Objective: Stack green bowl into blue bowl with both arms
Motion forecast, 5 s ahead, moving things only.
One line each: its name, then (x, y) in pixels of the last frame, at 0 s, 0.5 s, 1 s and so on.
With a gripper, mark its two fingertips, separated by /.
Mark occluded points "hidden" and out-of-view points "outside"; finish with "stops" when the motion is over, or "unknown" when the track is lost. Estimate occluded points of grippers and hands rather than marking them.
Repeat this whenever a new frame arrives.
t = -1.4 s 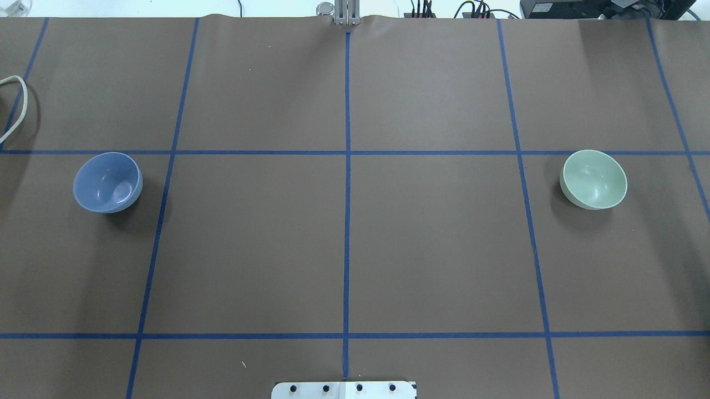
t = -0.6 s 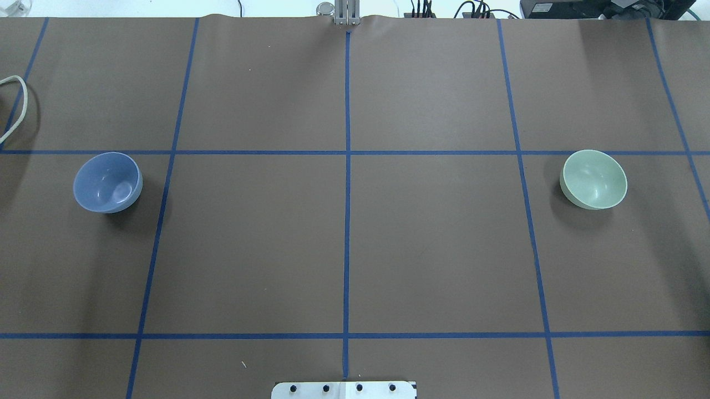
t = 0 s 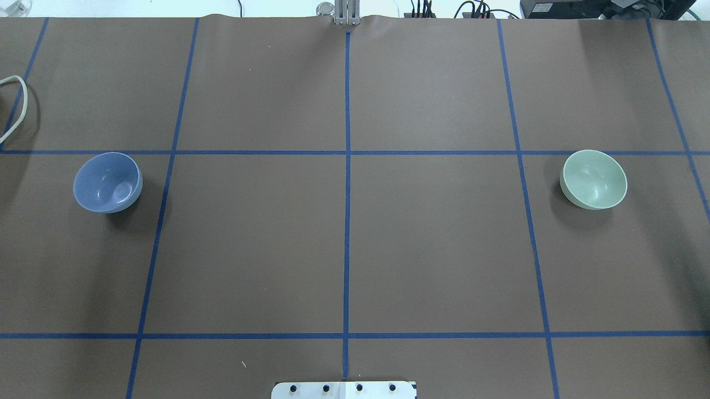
blue bowl: (108, 183) (108, 183) (108, 183) (109, 182) (119, 178) (128, 174) (156, 172) (230, 177) (304, 182) (346, 186) (347, 189)
robot's left gripper: outside outside outside (32, 162)/(70, 164) (74, 170)/(108, 174) (97, 175)/(99, 175) (126, 160)/(128, 160) (223, 156)/(225, 156) (304, 183)/(305, 183) (319, 194)/(321, 194) (318, 198)/(324, 197)
robot's right gripper: outside outside (650, 147)/(689, 139) (616, 151)/(657, 144) stops

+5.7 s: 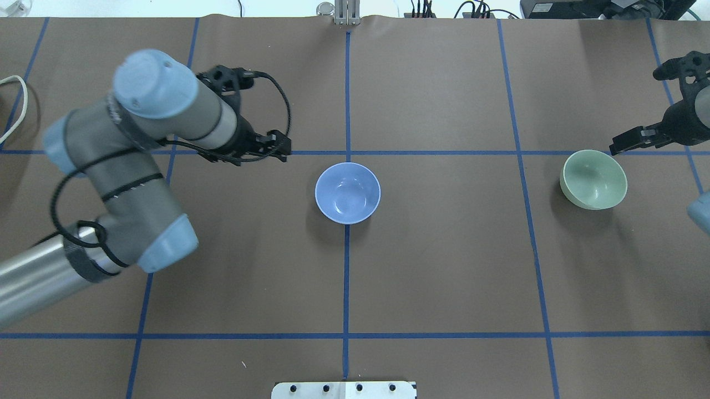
green bowl: (593, 180) (593, 180) (593, 180) (593, 180) (593, 180) (593, 179) (588, 166) (560, 140) (451, 147) (370, 182) (348, 199)
robot's left gripper: (241, 160)/(282, 157) (72, 112)/(111, 117) outside outside outside outside outside outside outside stops
robot's right gripper: (613, 151)/(654, 143) (617, 155)/(656, 144) (627, 159)/(665, 145) (617, 164)/(652, 149) (604, 168)/(629, 156) (615, 168)/(617, 167) (620, 157)/(621, 157) (588, 134)/(589, 134) (480, 148)/(481, 148) (405, 189)/(407, 189) (381, 205)/(383, 205)

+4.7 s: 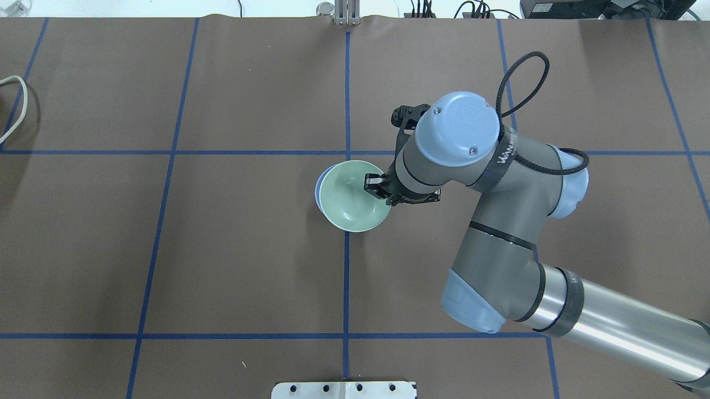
robot's right gripper: (391, 200)/(393, 201) (378, 204)/(380, 204) (377, 198)/(379, 198) (379, 193)/(380, 193) (378, 194)/(380, 195) (373, 192)/(384, 193) (392, 139)/(434, 145) (532, 81)/(574, 79) (695, 86)/outside outside outside

